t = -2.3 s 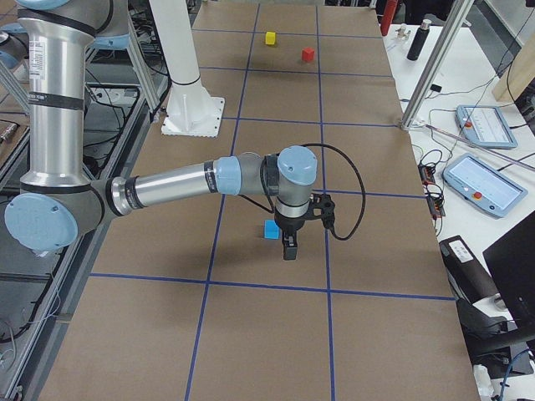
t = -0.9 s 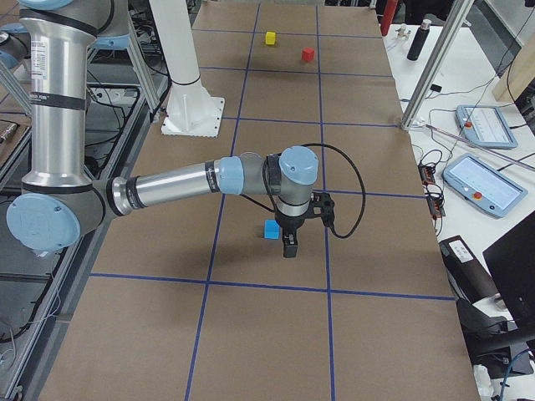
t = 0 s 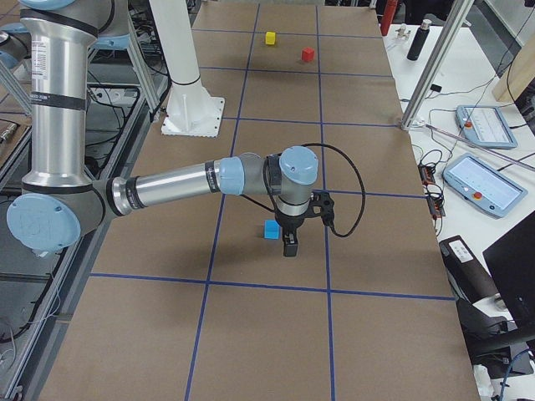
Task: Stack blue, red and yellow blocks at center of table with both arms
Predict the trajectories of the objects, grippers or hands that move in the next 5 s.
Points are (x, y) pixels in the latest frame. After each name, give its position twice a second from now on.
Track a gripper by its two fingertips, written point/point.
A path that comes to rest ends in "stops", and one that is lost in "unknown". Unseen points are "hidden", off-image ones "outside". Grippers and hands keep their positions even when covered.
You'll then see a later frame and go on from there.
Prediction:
blue block: (272, 229) (272, 229) (272, 229) (272, 229) (272, 229) (272, 229) (272, 229) (272, 229) (272, 229) (273, 225) (286, 194)
robot's right gripper: (284, 227)/(287, 254) (282, 220)/(286, 246) (282, 210)/(282, 234) (276, 209)/(275, 231) (275, 210)/(273, 231) (275, 214)/(274, 234) (274, 216)/(272, 236) (272, 218)/(271, 238) (272, 221)/(271, 238) (273, 221)/(273, 234) (283, 199)/(283, 211)

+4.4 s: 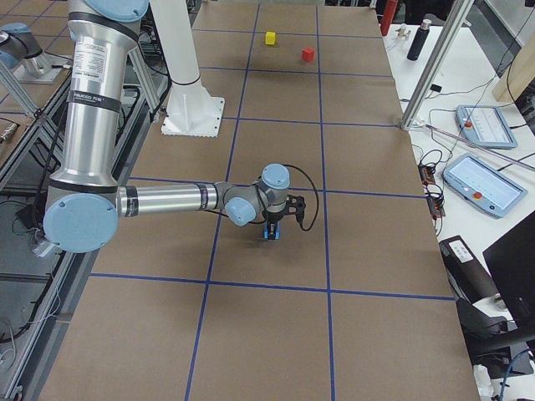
blue block: (272, 229) (284, 198) (295, 168) (298, 149) (300, 129) (301, 118) stops
robot's right gripper: (273, 223)/(272, 236) (281, 203)/(281, 214) (295, 161)/(295, 171) (302, 126)/(301, 134) (303, 114)/(303, 122) stops

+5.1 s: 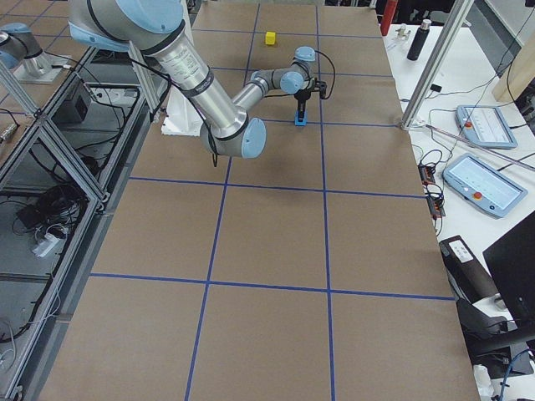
robot's left gripper: outside outside outside outside (298, 9)/(300, 16) (301, 27)/(306, 35) (303, 39)/(310, 47) (305, 44)/(312, 53) stops
robot's right gripper: (301, 114)/(300, 121) (300, 115)/(300, 122) (301, 114)/(301, 122) (303, 104)/(303, 117) (304, 119)/(304, 135) (298, 150)/(300, 167) (297, 156)/(299, 174) stops

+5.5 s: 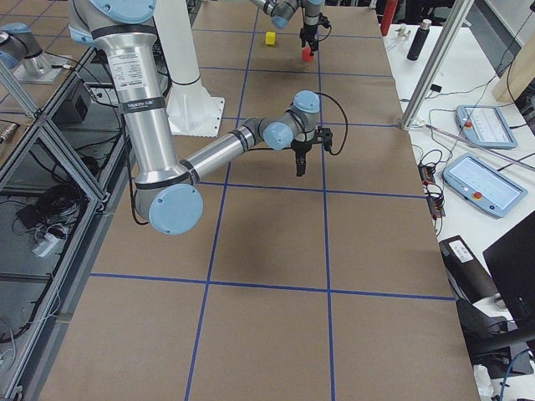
red block: (308, 54) (308, 54) (309, 55) (312, 55) (316, 56) (316, 66) (312, 87) hidden hidden hidden hidden
robot's left gripper: (304, 47)/(312, 55) (304, 47)/(312, 55) (305, 48)/(313, 55) (307, 51)/(312, 55) (316, 48)/(321, 52) (312, 59)/(315, 64) (310, 81)/(310, 87) (310, 100)/(309, 107) (309, 101)/(308, 108) stops
robot's right gripper: (298, 157)/(299, 175) (298, 157)/(299, 175) (298, 160)/(300, 177) (299, 161)/(300, 178) (299, 161)/(300, 178) (299, 161)/(300, 179) (299, 167)/(299, 185) (299, 172)/(298, 190) stops

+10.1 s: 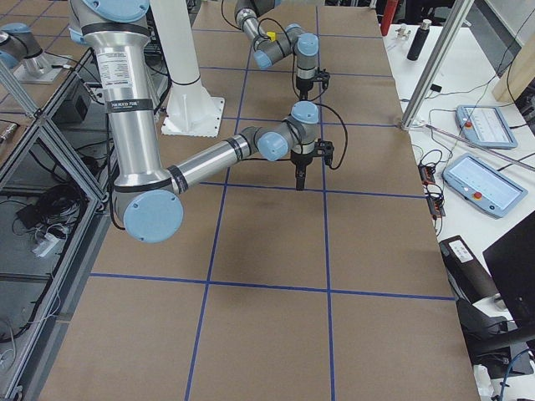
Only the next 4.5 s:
robot's left gripper: (304, 101)/(303, 113) (298, 85)/(296, 97) (288, 54)/(285, 64) (284, 35)/(279, 43) (283, 24)/(279, 31) (283, 23)/(281, 30) (276, 29)/(275, 37) (273, 30)/(271, 38) (272, 33)/(270, 41) (271, 36)/(270, 41)

